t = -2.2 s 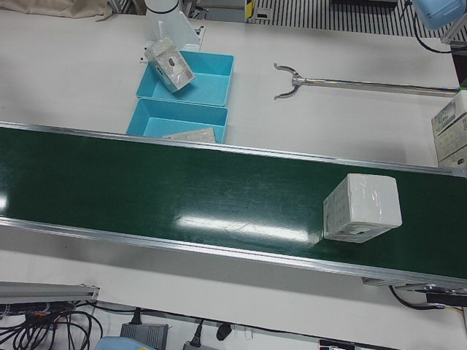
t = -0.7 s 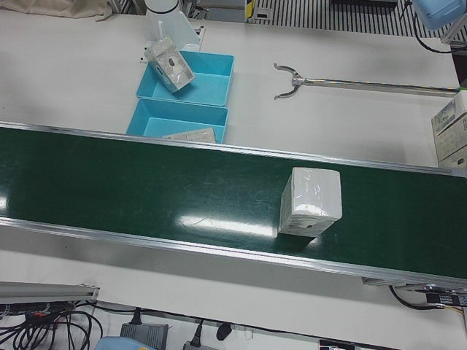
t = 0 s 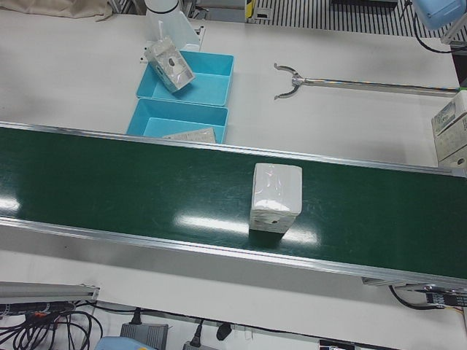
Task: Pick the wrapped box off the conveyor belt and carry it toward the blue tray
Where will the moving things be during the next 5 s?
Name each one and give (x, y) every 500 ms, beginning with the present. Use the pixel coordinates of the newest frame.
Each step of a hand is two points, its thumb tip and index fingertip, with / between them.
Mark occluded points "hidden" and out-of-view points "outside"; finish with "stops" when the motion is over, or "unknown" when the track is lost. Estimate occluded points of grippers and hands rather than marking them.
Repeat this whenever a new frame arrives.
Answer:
white plastic-wrapped box: (275, 198) (259, 197) (241, 194) (222, 192) (203, 190) (185, 188) (167, 186) (150, 184) (133, 182) (119, 180) (105, 178)

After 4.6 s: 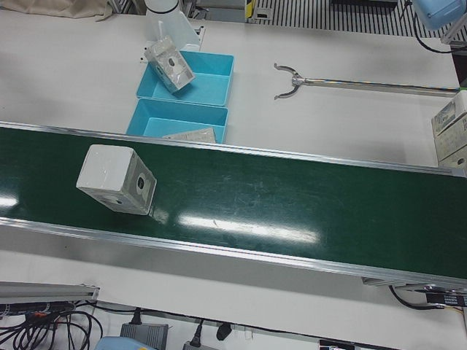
white plastic-wrapped box: (117, 180) (103, 178) (89, 176) (73, 174) (54, 172) (40, 170) (27, 168) (15, 166) (7, 158) (13, 126) (46, 82)

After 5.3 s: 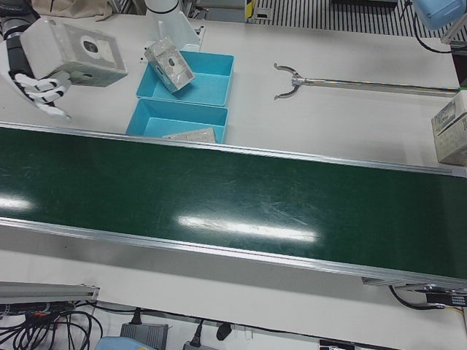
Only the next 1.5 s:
white plastic-wrapped box: (73, 54) (90, 60) (108, 66) (123, 71)
five-fingered robot hand: (50, 29)/(67, 75) (68, 35)/(87, 73) (86, 40)/(106, 72) (101, 44)/(123, 70)

